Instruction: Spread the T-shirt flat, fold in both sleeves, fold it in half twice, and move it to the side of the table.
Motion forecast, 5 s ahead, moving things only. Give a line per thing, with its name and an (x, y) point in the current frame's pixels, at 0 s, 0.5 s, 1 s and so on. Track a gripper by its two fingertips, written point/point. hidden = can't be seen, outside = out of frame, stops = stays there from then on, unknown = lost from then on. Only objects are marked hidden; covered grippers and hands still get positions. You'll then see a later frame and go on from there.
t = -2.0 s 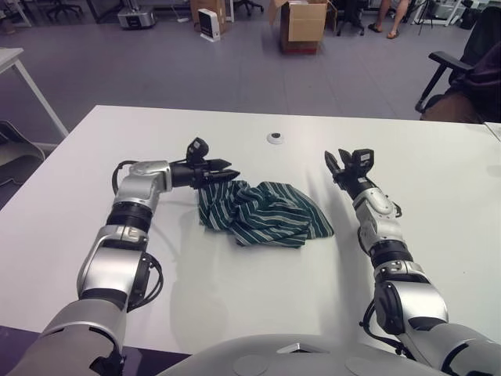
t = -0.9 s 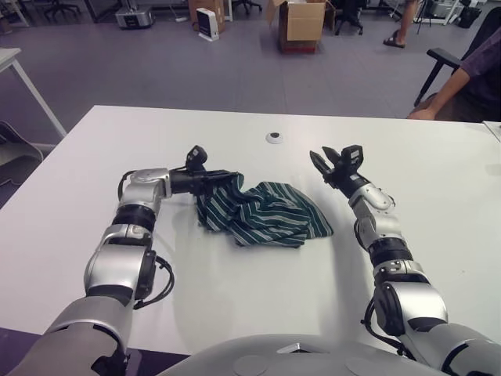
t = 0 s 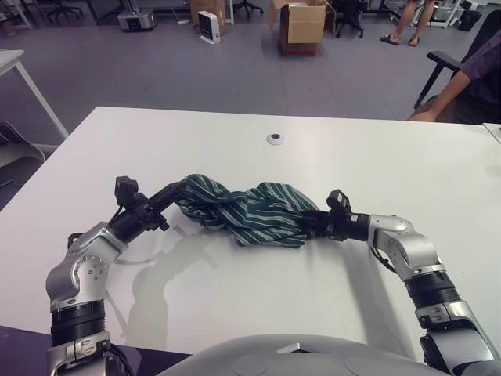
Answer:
green striped T-shirt: (254, 212) (250, 210) (261, 167) (265, 120) (265, 84) (273, 119) (285, 201) (288, 244) (290, 270) stops
left gripper: (185, 182)/(187, 184) (174, 173)/(176, 175) (165, 115)/(168, 118) (147, 46)/(151, 49) (134, 0)/(140, 2) (174, 59)/(178, 60) (226, 186)/(228, 190) (220, 283)/(221, 287) (215, 294)/(218, 301) (211, 179)/(222, 190) (218, 199)/(224, 211)
right gripper: (296, 221)/(300, 213) (305, 204)/(308, 201) (332, 130)/(334, 126) (364, 51)/(367, 48) (386, 0)/(390, 0) (371, 52)/(374, 50) (353, 168)/(355, 163) (373, 260)/(373, 255) (360, 278)/(361, 273) (301, 186)/(304, 179) (310, 199)/(309, 188)

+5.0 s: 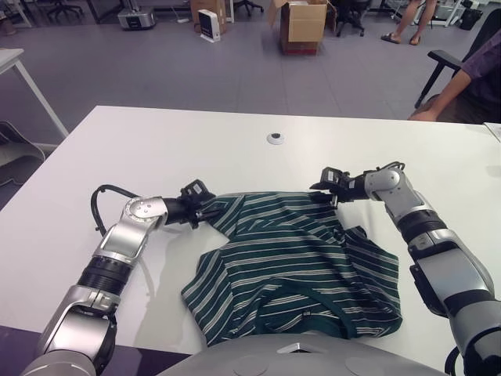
green striped T-shirt: (290, 270) (287, 256) (285, 255) (283, 254) (282, 255) (279, 262) (273, 246) (263, 228) (262, 231) (258, 249) (260, 252)
left gripper: (218, 199)/(224, 211) (225, 181)/(226, 185) (249, 206)/(251, 219) (272, 232)/(276, 252) (272, 237)/(272, 257) (275, 223)/(278, 242) (248, 174)/(254, 192) (220, 183)/(227, 200) (211, 247)/(217, 270) (209, 306)/(208, 334) (215, 269)/(217, 296)
right gripper: (310, 199)/(309, 188) (313, 189)/(315, 180) (311, 186)/(314, 177) (309, 183)/(312, 175) (309, 201)/(309, 193) (303, 177)/(304, 172) (311, 172)/(311, 164) (318, 209)/(317, 197) (327, 274)/(324, 261) (341, 285)/(338, 273) (291, 195)/(293, 186)

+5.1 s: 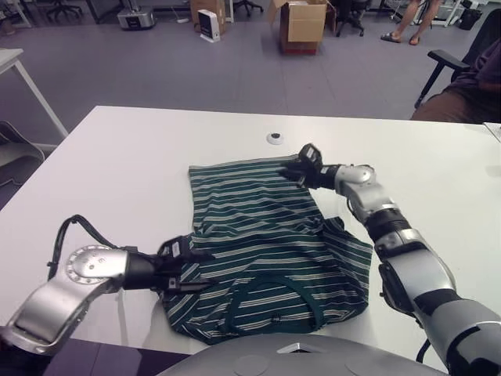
green striped T-shirt: (261, 251) (261, 250) (269, 243) (269, 241) (268, 238) (268, 237) (268, 237) (268, 237) (270, 236) (274, 236) (275, 236)
left gripper: (216, 257)/(219, 284) (226, 298)/(228, 327) (224, 291)/(225, 323) (219, 178)/(229, 194) (216, 176)/(225, 186) (192, 165)/(204, 176) (145, 233)/(162, 236) (164, 245)/(176, 244) (188, 248)/(198, 247) (214, 248)/(221, 248) (230, 250)/(238, 255)
right gripper: (277, 172)/(281, 164) (271, 183)/(275, 175) (276, 179)/(279, 172) (323, 244)/(318, 229) (347, 288)/(344, 270) (340, 244)/(340, 233) (356, 221)/(362, 216) (355, 212)/(362, 209) (358, 224)/(365, 221) (363, 241)/(367, 237) (358, 246)/(361, 242)

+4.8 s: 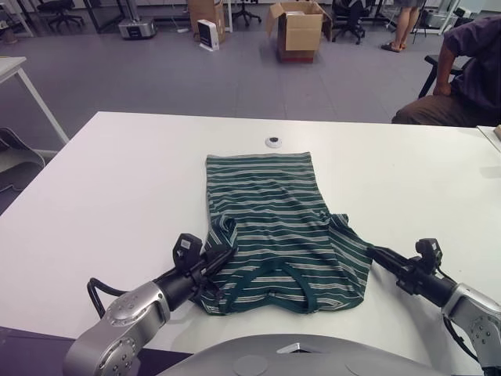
green striped T-shirt: (276, 236) (274, 236) (271, 237) (268, 237) (268, 237) (268, 238) (272, 232) (276, 226) (274, 217) (262, 207) (235, 195)
left gripper: (229, 248)/(236, 248) (231, 254)/(243, 265) (210, 266)/(217, 294) (192, 280)/(192, 327) (200, 282)/(200, 313) (206, 296)/(206, 302) (210, 243)/(210, 248) (214, 190)/(214, 194) (211, 187)/(213, 192) (198, 176)/(204, 181) (169, 154)/(182, 157)
right gripper: (366, 251)/(369, 247) (347, 238)/(349, 235) (353, 268)/(352, 253) (364, 310)/(356, 280) (350, 305)/(344, 274) (343, 295)/(343, 291) (336, 244)/(336, 239) (330, 193)/(329, 188) (320, 179)/(321, 173) (296, 184)/(298, 175) (249, 215)/(252, 202)

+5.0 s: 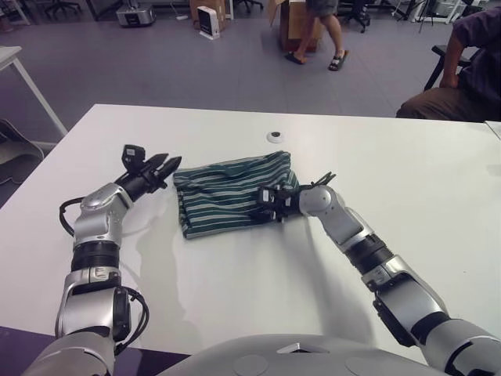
green striped T-shirt: (235, 195) (305, 201) (308, 208) (292, 223) (292, 223) (292, 222) (288, 247) (282, 252) (267, 234) (249, 209) (189, 195)
left gripper: (169, 154)/(182, 157) (164, 139)/(180, 144) (206, 162)/(218, 175) (250, 248)/(247, 284) (261, 250)/(259, 277) (259, 258)/(258, 263) (256, 261)/(255, 269) (244, 238)/(244, 244) (233, 214)/(236, 221) (227, 200)/(235, 211) (173, 175)/(190, 181)
right gripper: (249, 215)/(252, 202) (324, 197)/(325, 183) (302, 218)/(303, 197) (348, 277)/(336, 242) (345, 281)/(337, 247) (340, 269)/(339, 259) (355, 252)/(355, 246) (333, 224)/(332, 220) (323, 199)/(326, 194) (338, 181)/(347, 176) (346, 166)/(359, 162)

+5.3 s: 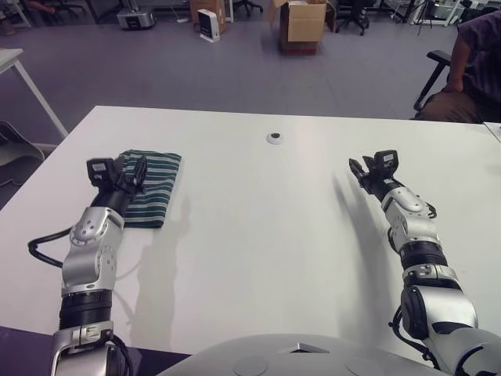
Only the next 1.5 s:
left gripper: (123, 155)/(145, 156) (129, 155)/(153, 156) (136, 157)/(159, 157) (141, 158)/(164, 157)
right gripper: (349, 158)/(362, 156) (345, 150)/(359, 150) stops

